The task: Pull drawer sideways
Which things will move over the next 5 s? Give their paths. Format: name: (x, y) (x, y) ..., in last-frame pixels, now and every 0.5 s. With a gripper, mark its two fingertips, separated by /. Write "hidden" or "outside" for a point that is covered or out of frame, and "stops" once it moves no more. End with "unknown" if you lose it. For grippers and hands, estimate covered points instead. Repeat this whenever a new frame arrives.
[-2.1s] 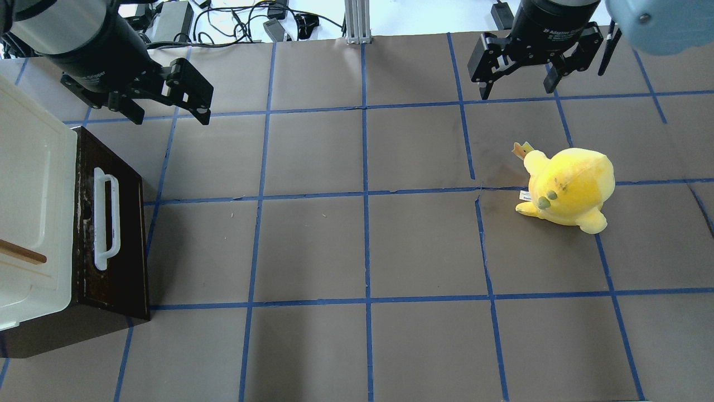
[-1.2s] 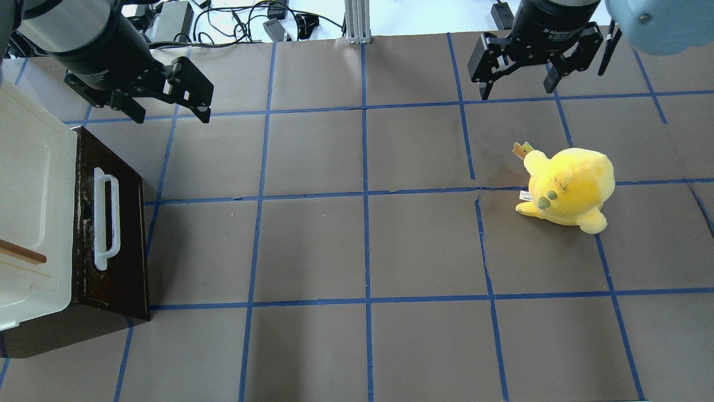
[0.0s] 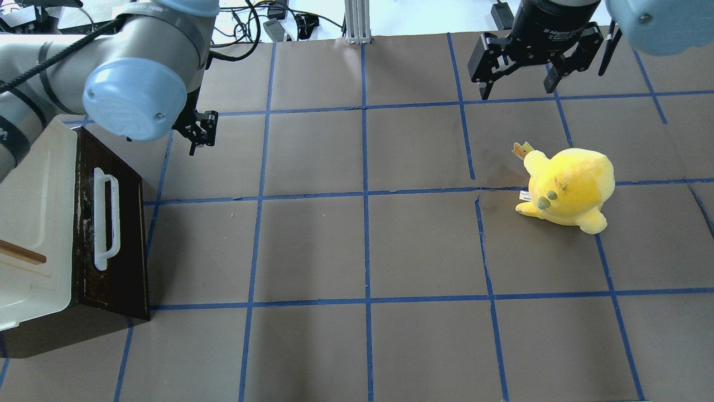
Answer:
robot's left gripper: (134, 145)/(189, 156) (136, 182)/(184, 189) (127, 192)/(170, 205) (111, 183)/(150, 205) (107, 187)/(144, 212) (95, 195)/(133, 220) (93, 196)/(126, 220) (96, 202)/(118, 218) (100, 206)/(113, 215) (106, 207)/(115, 214) (107, 206)/(117, 213)

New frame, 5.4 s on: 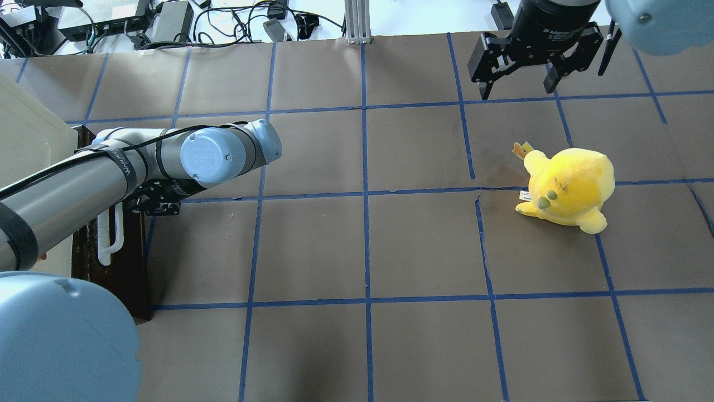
dark wooden drawer with white handle: (84, 223) (90, 222) (97, 220) (104, 219) (114, 218) (120, 217) (125, 217) stops
robot's left gripper: (110, 204)/(120, 211) (117, 201)/(126, 208) (127, 199)/(136, 205) (139, 196)/(148, 203) (150, 195)/(159, 201) (156, 193)/(165, 200) (161, 194)/(171, 200) (166, 194)/(175, 200) (166, 194)/(176, 200) (156, 178)/(191, 203) (171, 159)/(215, 181)

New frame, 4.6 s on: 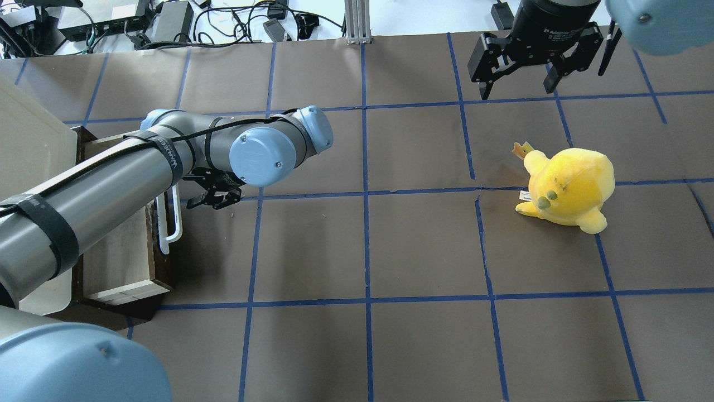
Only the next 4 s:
robot's left gripper: (156, 176)/(192, 201) (173, 157)/(218, 178) (177, 128)/(233, 147) (167, 121)/(231, 132) (150, 123)/(212, 125) (159, 126)/(219, 124) (154, 127)/(215, 122) stops

